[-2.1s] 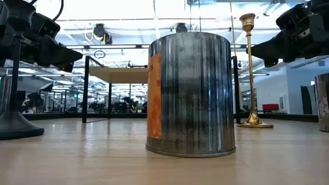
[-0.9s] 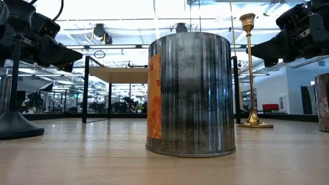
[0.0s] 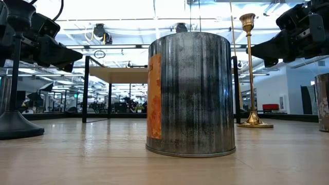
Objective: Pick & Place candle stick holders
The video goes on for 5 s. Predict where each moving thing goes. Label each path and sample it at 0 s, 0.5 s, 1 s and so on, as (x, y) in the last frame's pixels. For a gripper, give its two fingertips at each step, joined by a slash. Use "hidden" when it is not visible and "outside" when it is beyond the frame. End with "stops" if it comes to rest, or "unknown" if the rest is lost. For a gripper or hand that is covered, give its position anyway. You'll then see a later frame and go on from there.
robot's right gripper: (247, 52)/(247, 52) (247, 52)/(247, 53) (247, 52)/(247, 52) (247, 52)/(247, 52) (247, 52)/(247, 52) (247, 52)/(247, 52) (247, 52)/(247, 52) (247, 52)/(247, 52) (246, 39)/(246, 39) (247, 29)/(246, 30) (249, 45)/(242, 53)

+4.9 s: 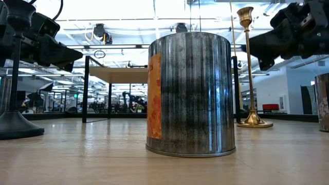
brass candlestick holder: (251, 68) (255, 70) (257, 69) (244, 26) (203, 14) (208, 38) (208, 41) (203, 44) (200, 42) stops
robot's left gripper: (82, 56)/(81, 55) (82, 56)/(81, 55) (83, 46)/(82, 45) (84, 43)/(83, 42) (84, 36)/(83, 35) (84, 39)/(83, 38) (84, 40)/(83, 39) (84, 40)/(83, 39) (84, 44)/(82, 43) (74, 41)/(72, 40) (63, 29)/(60, 27)
robot's right gripper: (247, 44)/(242, 50) (251, 49)/(242, 54) (250, 58)/(249, 59) (243, 5)/(242, 6) outside (203, 36)/(204, 36) (204, 40)/(204, 40) (203, 40)/(206, 42) (198, 42)/(203, 45) (197, 47)/(201, 49) (194, 28)/(196, 34)

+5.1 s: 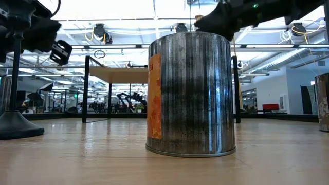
black candlestick holder: (16, 69) (16, 69) (16, 69) (16, 69) (16, 69) (41, 43) (89, 29) (131, 25) (132, 40) (130, 48) (127, 51)
robot's left gripper: (56, 25)/(54, 24) outside (47, 21)/(31, 14) (36, 51)/(16, 43) (32, 57)/(9, 49) (53, 13)/(46, 10) outside (147, 2)/(147, 1) (144, 30)/(145, 29) (133, 48)/(134, 48) (130, 54)/(132, 53)
robot's right gripper: (195, 24)/(196, 30) (202, 6)/(200, 16) (203, 5)/(201, 15) (204, 9)/(202, 18) (204, 10)/(202, 19) (204, 10)/(202, 19) (199, 6)/(197, 13) (197, 9)/(195, 15) (193, 16)/(193, 22) stops

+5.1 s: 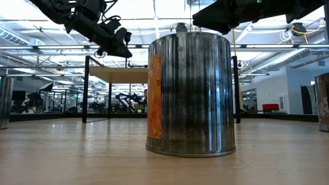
robot's left gripper: (129, 56)/(131, 55) (128, 52)/(131, 50) (121, 29)/(123, 26) (113, 10)/(111, 4) outside outside (99, 1)/outside stops
robot's right gripper: (193, 17)/(193, 23) (192, 16)/(193, 22) (193, 11)/(192, 18) (193, 10)/(192, 17) (190, 13)/(184, 25) outside (197, 3)/(195, 5) (195, 41)/(195, 41) (190, 37)/(185, 45) (194, 50)/(189, 57) (182, 33)/(179, 39)

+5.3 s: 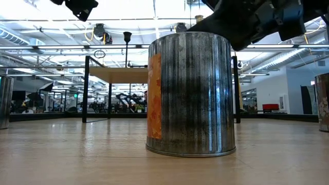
metal can with orange label: (190, 95) (190, 95) (190, 95) (190, 95) (190, 95) (190, 95) (190, 95) (190, 95) (184, 94) (175, 94) (165, 94)
robot's left gripper: (97, 5)/outside (97, 6)/outside (97, 6)/outside (96, 6)/outside (97, 7)/outside (99, 10)/(93, 2) (100, 10)/(94, 2) (123, 4)/outside stops
robot's right gripper: (184, 40)/(181, 44) (192, 56)/(191, 58) (206, 28)/(197, 40) (271, 38)/(266, 45) outside outside outside outside outside outside outside

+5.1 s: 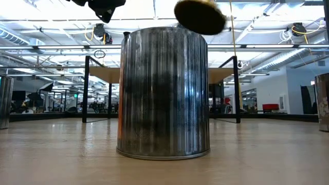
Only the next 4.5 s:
brass candlestick holder: (203, 4) (184, 11) (172, 15) hidden hidden hidden (167, 39) (163, 41) stops
robot's left gripper: (124, 2)/outside (129, 1)/outside (126, 7)/(122, 1) stops
robot's right gripper: outside outside (166, 18)/(166, 18) (165, 30)/(166, 30) (164, 29)/(165, 29) (165, 28)/(166, 28) (165, 31)/(166, 32) (165, 32)/(166, 33) (164, 32)/(167, 33) (164, 24)/(167, 26)

